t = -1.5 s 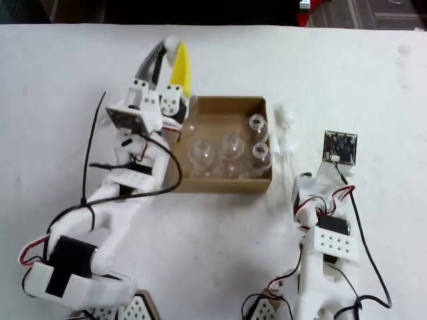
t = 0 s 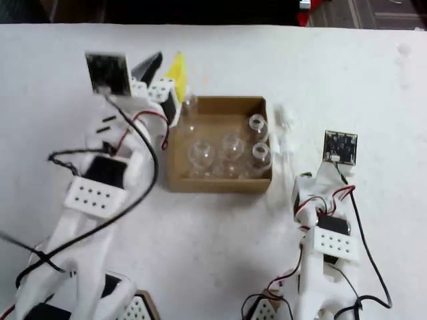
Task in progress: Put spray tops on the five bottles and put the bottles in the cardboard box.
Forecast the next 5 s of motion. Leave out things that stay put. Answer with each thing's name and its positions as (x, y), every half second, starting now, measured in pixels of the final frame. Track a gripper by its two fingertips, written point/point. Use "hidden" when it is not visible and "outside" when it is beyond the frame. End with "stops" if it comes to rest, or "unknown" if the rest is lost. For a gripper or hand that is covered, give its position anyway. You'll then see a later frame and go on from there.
clear plastic bottle: (186, 114) (186, 114) (186, 114) (188, 114) (193, 113) (199, 112) stops
white spray top: (183, 88) hidden hidden hidden hidden (197, 86) (203, 86) stops
left gripper: (161, 52)/(180, 51) (165, 64)/(189, 64) (170, 76)/(198, 76) (173, 82)/(201, 83) (176, 81)/(196, 81) (182, 81)/(195, 80) (191, 80)/(205, 80) (197, 78)/(211, 80) (199, 79)/(214, 81) (197, 77)/(212, 80) (192, 74)/(217, 75)

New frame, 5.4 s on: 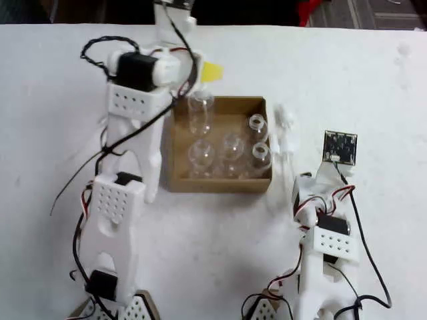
left gripper: (188, 71)/(222, 71) (110, 24)/(146, 17) (73, 39)/(95, 39) (80, 68)/(102, 71) (106, 91)/(127, 108) (104, 100)/(125, 116) (103, 105)/(121, 120) (103, 107)/(118, 122) (106, 105)/(126, 124) (109, 107)/(128, 125) (113, 113)/(127, 129)

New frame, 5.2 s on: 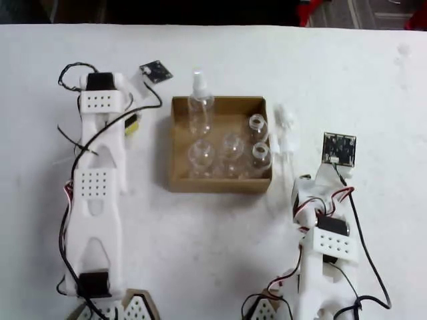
white spray top: hidden hidden (111, 125) (102, 112) (146, 96) (180, 94) (188, 94) (187, 95) (184, 95) (186, 104) (194, 120)
left gripper: (115, 117)/(127, 131) (113, 98)/(125, 110) (112, 111)/(124, 123) (96, 95)/(114, 100) (128, 71)/(147, 72) (162, 70)/(180, 73) (173, 72)/(190, 75) (171, 75)/(188, 78) (170, 76)/(186, 79) (174, 87)/(191, 89) (185, 106)/(202, 108)

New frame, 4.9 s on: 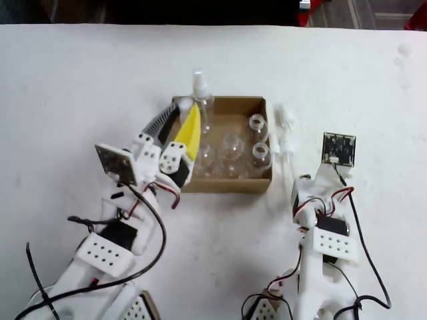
white spray top: (189, 115) (204, 133) (202, 141) (200, 144) (199, 146) (192, 145) (193, 146) (193, 146) (193, 146) (196, 142) (198, 140)
clear plastic bottle: (201, 159) (201, 159) (200, 159) (199, 160) (197, 160) (192, 160) (192, 160) (192, 160) (192, 160) (194, 159) (196, 159)
left gripper: (178, 102)/(195, 103) (198, 121)/(214, 124) (196, 130)/(212, 134) (194, 134)/(210, 139) (193, 136)/(209, 141) (186, 135)/(202, 139) (187, 136)/(203, 140) (187, 136)/(203, 140) (187, 137)/(204, 141) (189, 140)/(209, 147) (188, 144)/(211, 152)

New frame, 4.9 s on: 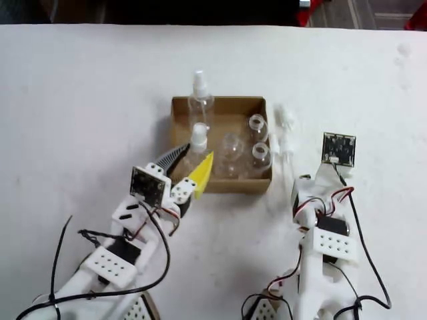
left gripper: (190, 143)/(213, 151) (179, 144)/(204, 154) (158, 147)/(185, 153) (108, 152)/(133, 145) (126, 153)/(139, 152) (140, 159)/(143, 161) (137, 181)/(143, 184) (136, 200)/(143, 203) stops
right gripper: (308, 177)/(317, 179) (308, 177)/(317, 179) (308, 177)/(317, 179) (308, 177)/(317, 179) (312, 177)/(320, 180) (312, 178)/(321, 180) (300, 175)/(309, 177) (296, 176)/(304, 177) (298, 179)/(307, 181) stops

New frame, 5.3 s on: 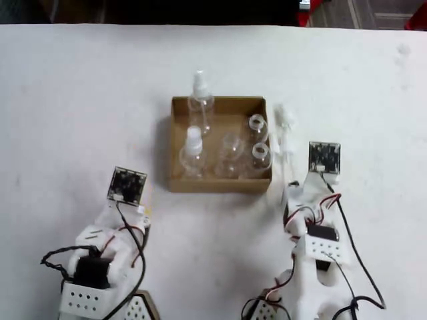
right gripper: (297, 183)/(306, 184) (303, 185)/(312, 187) (303, 186)/(311, 188) (302, 186)/(311, 188) (302, 187)/(311, 189) (302, 187)/(311, 189) (296, 186)/(304, 187) (294, 186)/(302, 187) (309, 188)/(318, 190) (342, 191)/(350, 196) (362, 202)/(368, 207)

